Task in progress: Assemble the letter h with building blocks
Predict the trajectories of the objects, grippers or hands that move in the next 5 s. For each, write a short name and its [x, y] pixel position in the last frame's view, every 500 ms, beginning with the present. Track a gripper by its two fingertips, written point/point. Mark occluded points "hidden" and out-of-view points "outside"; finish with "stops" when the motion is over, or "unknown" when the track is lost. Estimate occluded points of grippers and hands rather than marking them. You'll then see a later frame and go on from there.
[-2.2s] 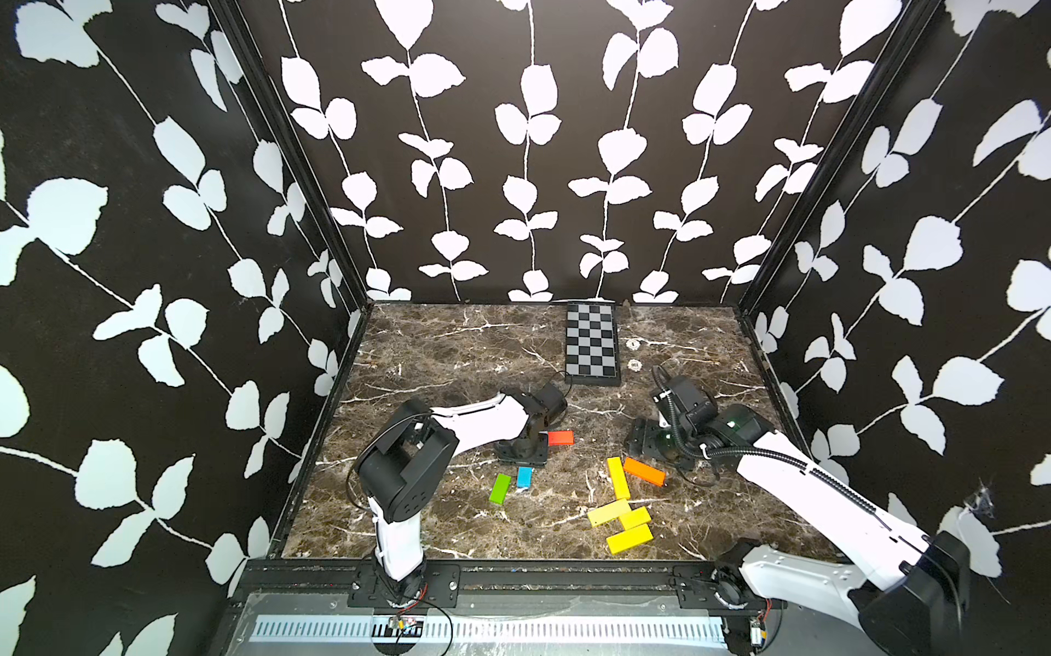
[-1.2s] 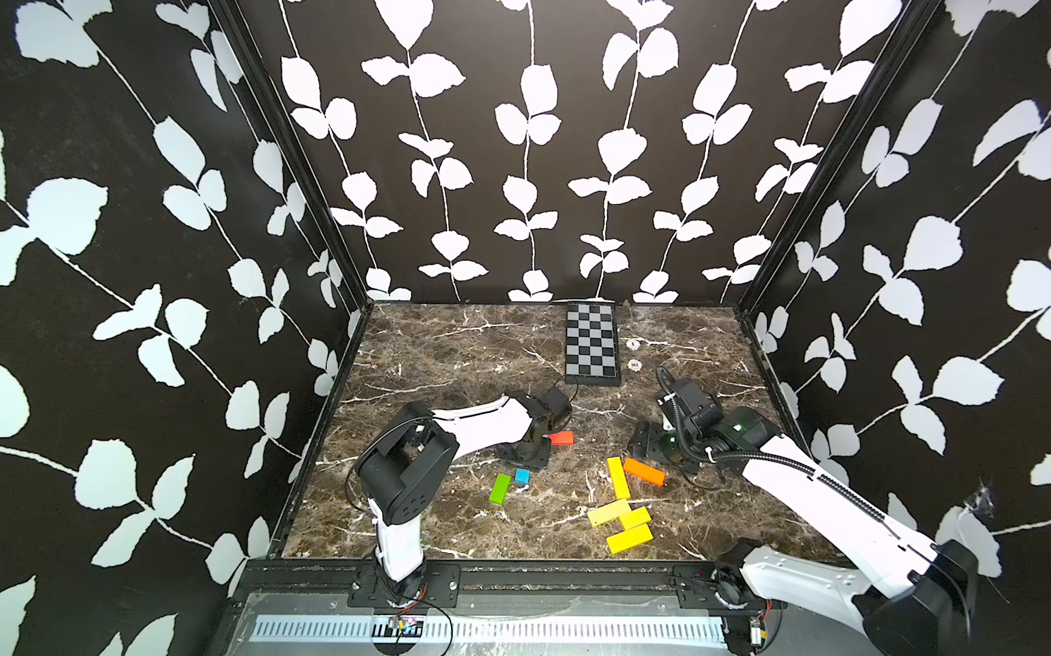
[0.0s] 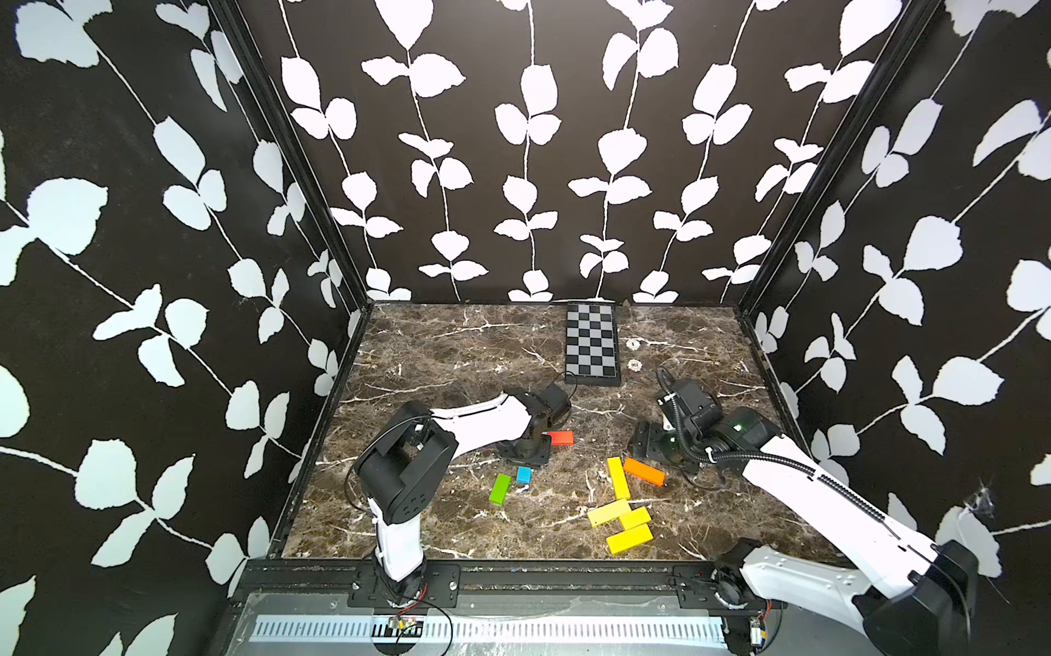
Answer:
long yellow block: [617, 477] [617, 477] [617, 477] [617, 477] [617, 477] [613, 477] [593, 462] [582, 456] [582, 458] [578, 467] [575, 471]
robot's left gripper: [519, 462]/[531, 463] [514, 460]/[532, 463] [507, 439]/[532, 442] [485, 414]/[512, 413] [474, 428]/[499, 426] [476, 433]/[500, 430] [475, 437]/[499, 435] [475, 438]/[499, 436] [475, 441]/[499, 438] [482, 441]/[504, 439] [488, 439]/[511, 437]
robot's right gripper: [627, 445]/[658, 457] [627, 445]/[658, 457] [627, 446]/[659, 458] [606, 459]/[636, 464] [600, 478]/[627, 481] [598, 475]/[611, 476] [579, 459]/[590, 460] [570, 455]/[581, 456] [569, 457]/[580, 458] [561, 470]/[574, 471] [565, 469]/[578, 470]

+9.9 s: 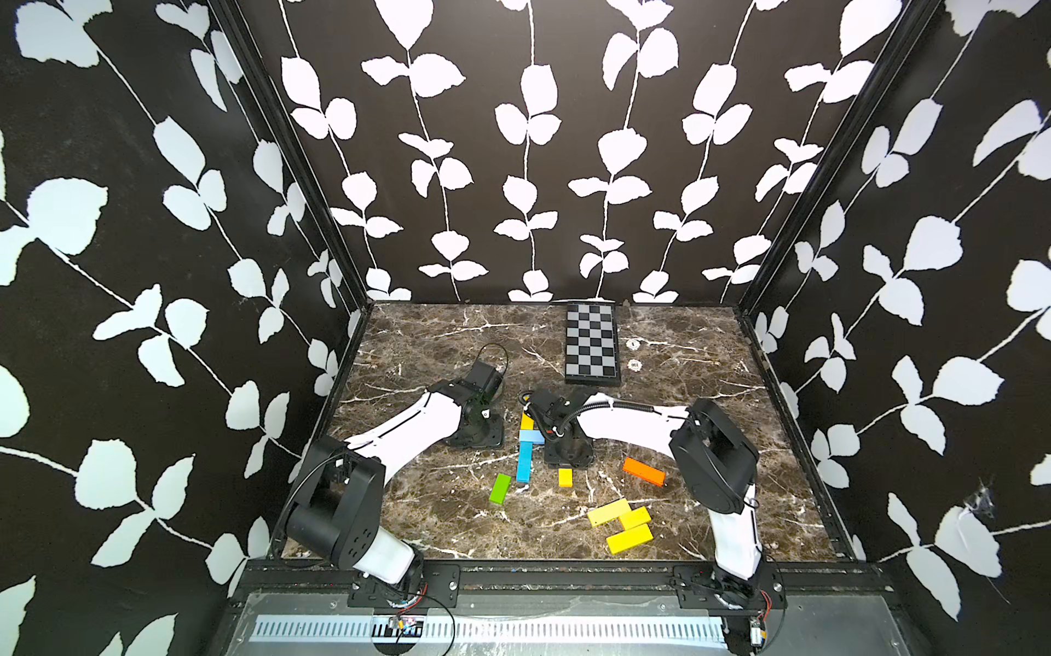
long orange block: [644, 472] [644, 472] [644, 473] [644, 475] [644, 476] [644, 476] [643, 476] [628, 456] [600, 436] [598, 425] [599, 422]
robot's left gripper: [473, 444]/[499, 444] [473, 445]/[499, 444] [473, 445]/[499, 444] [471, 425]/[500, 424] [462, 410]/[493, 409] [464, 411]/[494, 410] [467, 417]/[497, 415] [467, 417]/[497, 415] [463, 423]/[494, 421] [464, 431]/[494, 428] [466, 446]/[496, 443]
robot's right gripper: [555, 466]/[570, 468] [554, 463]/[565, 465] [549, 462]/[571, 465] [595, 438]/[630, 440] [617, 472]/[646, 472] [620, 472]/[656, 470] [624, 475]/[648, 473] [620, 455]/[630, 455] [589, 435]/[598, 436] [590, 421]/[599, 422] [584, 419]/[605, 421]

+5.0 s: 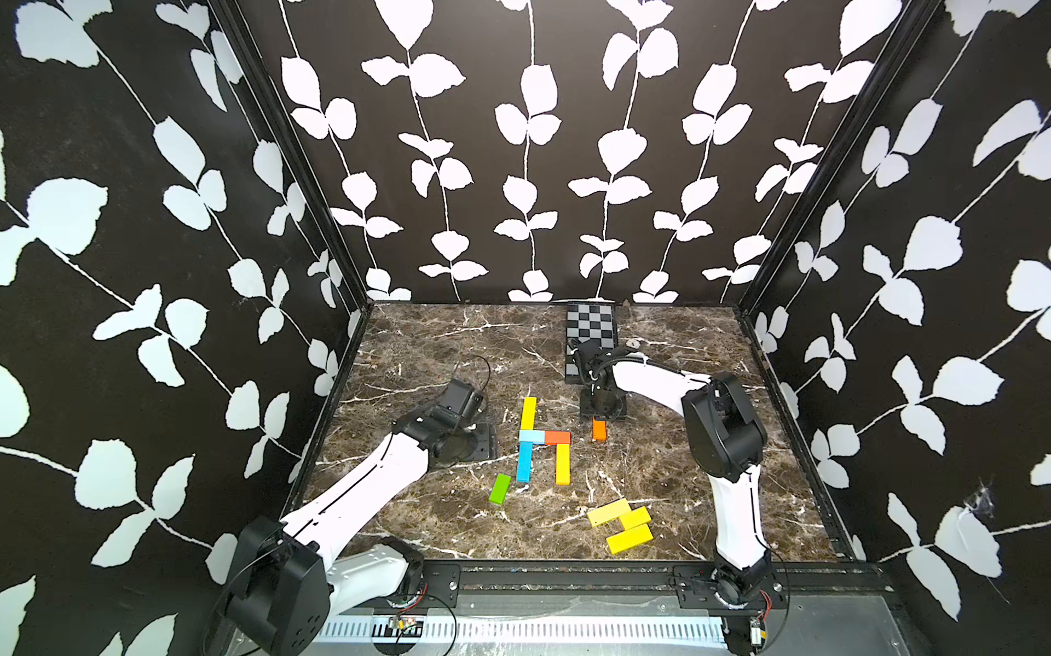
green block: [499, 489] [499, 489] [499, 489] [499, 489] hidden hidden hidden hidden [627, 461] stops
robot's left gripper: [467, 449]/[497, 446] [465, 483]/[494, 482] [467, 488]/[497, 488] [481, 488]/[510, 492] [481, 491]/[506, 497] [483, 490]/[494, 493] [531, 418]/[543, 422] [622, 450]/[631, 458] [615, 448]/[641, 473] [581, 369]/[623, 396] [476, 372]/[522, 379]
robot's right gripper: [584, 419]/[606, 421] [589, 423]/[600, 424] [591, 418]/[603, 419] [586, 416]/[613, 419] [590, 412]/[614, 416] [606, 416]/[630, 421] [643, 424]/[667, 434] [689, 456]/[713, 472] [688, 458]/[714, 475] [654, 457]/[684, 468] [613, 462]/[644, 459]

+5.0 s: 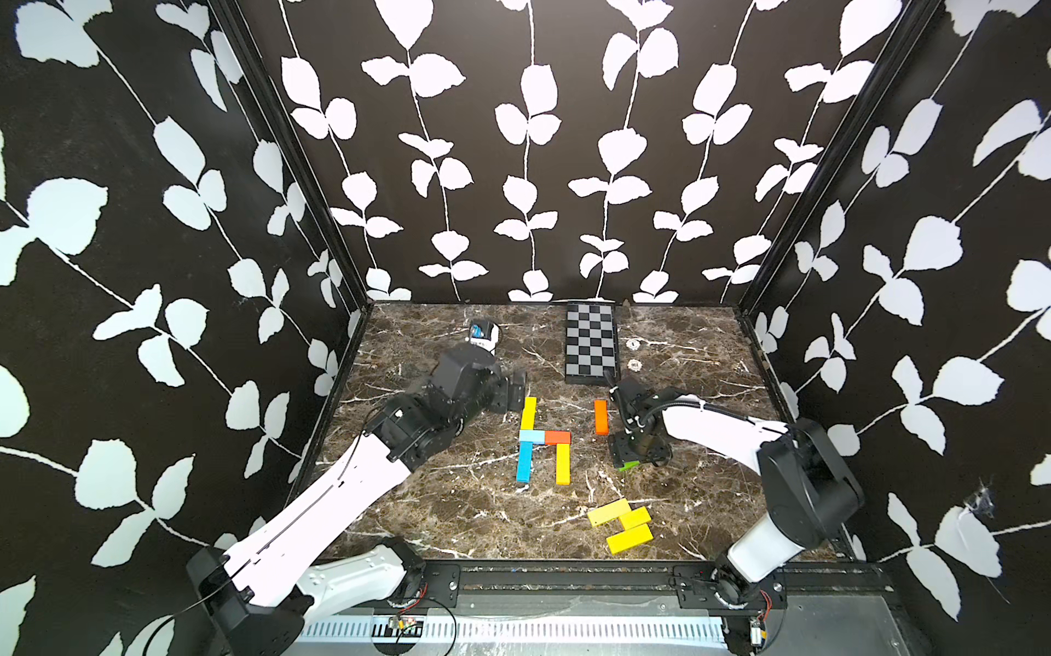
green block: [627, 461] [630, 460] [619, 453] [610, 447] stops
robot's left gripper: [476, 367]/[523, 374] [479, 385]/[524, 393] [479, 395]/[520, 402] [480, 397]/[520, 404] [484, 399]/[522, 407] stops
robot's right gripper: [612, 461]/[644, 458] [612, 461]/[634, 459] [600, 448]/[622, 450] [590, 445]/[619, 449] [594, 446]/[615, 449] [594, 442]/[616, 445] [594, 441]/[616, 445] [589, 440]/[620, 445] [605, 455]/[640, 456] [617, 519]/[653, 512] [617, 524]/[649, 516]

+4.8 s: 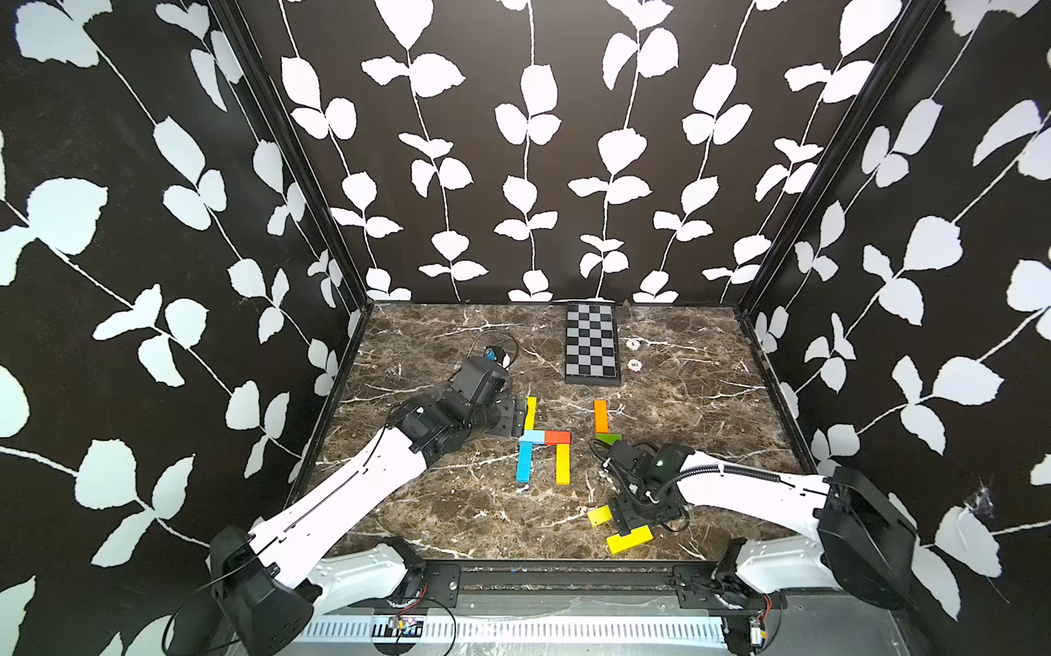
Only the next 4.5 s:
robot's right gripper: [616, 525]/[650, 517] [620, 525]/[647, 519] [642, 491]/[666, 492] [630, 448]/[652, 452] [628, 441]/[649, 446] [622, 431]/[653, 440] [634, 430]/[654, 441] [628, 427]/[647, 439] [629, 432]/[646, 443] [635, 436]/[657, 446]

